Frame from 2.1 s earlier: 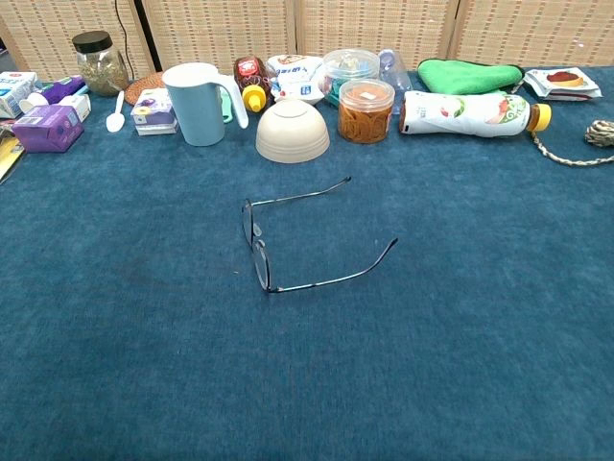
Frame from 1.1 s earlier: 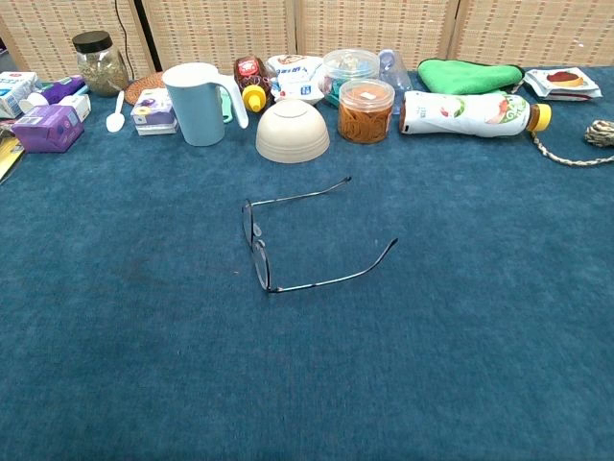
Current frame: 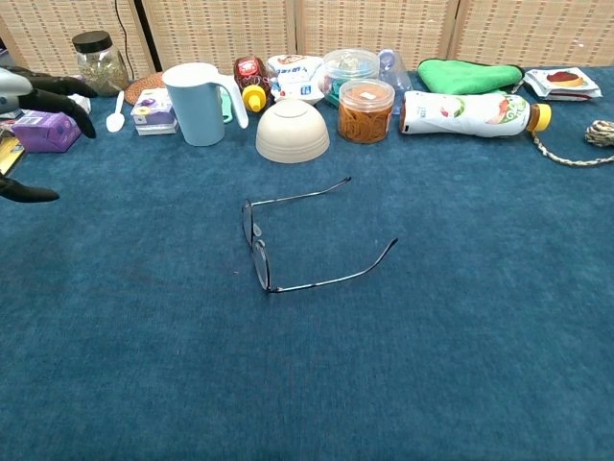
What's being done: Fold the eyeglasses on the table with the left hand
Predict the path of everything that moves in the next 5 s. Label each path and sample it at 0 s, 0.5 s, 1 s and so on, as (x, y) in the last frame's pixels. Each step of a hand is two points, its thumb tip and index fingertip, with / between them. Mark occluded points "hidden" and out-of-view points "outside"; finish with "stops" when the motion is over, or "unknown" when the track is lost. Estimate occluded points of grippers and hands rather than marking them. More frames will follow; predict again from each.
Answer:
thin metal-framed eyeglasses: (297, 241) (297, 241) (297, 241) (297, 241) (302, 243) (308, 245) (306, 248) (299, 253) (274, 224) (268, 225) (267, 226)
five-fingered robot hand: (57, 196)/(93, 135) (149, 209)/(177, 153) (202, 227)/(228, 171) (235, 242)/(257, 187) (249, 245)/(267, 195) (259, 247)/(270, 202) (256, 250)/(265, 207) (247, 255)/(258, 212) (240, 250)/(239, 214) (241, 238)/(272, 174) (264, 241)/(313, 167)

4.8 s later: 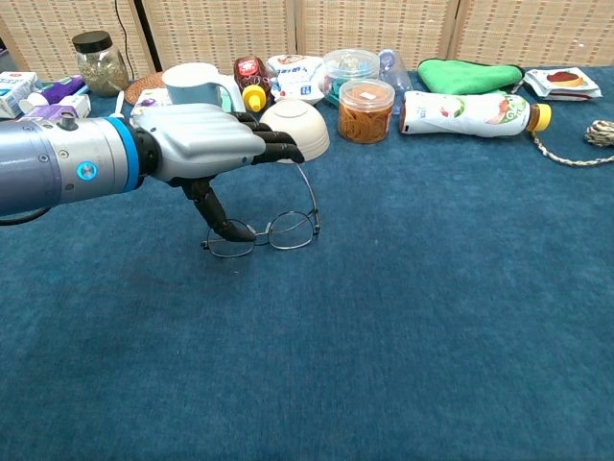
thin metal-framed eyeglasses: (267, 226) (267, 226) (267, 226) (257, 228) (252, 229) (247, 228) (234, 226) (229, 227) (229, 225) (248, 220) (246, 244)
five-fingered robot hand: (253, 237)/(301, 161) (281, 247)/(330, 177) (292, 255)/(321, 206) (286, 256)/(311, 209) (276, 254)/(306, 206) (266, 253)/(299, 209) (256, 249)/(284, 214) (253, 247)/(271, 218) (256, 244)/(273, 215) (272, 235)/(295, 209) (261, 254)/(319, 197)

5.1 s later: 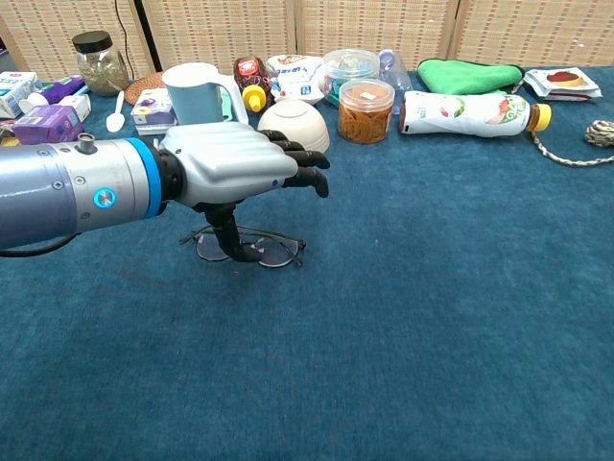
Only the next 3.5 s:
five-fingered robot hand: (259, 257)/(323, 195) (300, 255)/(347, 157) (311, 243)/(331, 154) (312, 247)/(324, 173) (311, 250)/(321, 180) (281, 230)/(292, 157) (144, 182)/(161, 104) outside

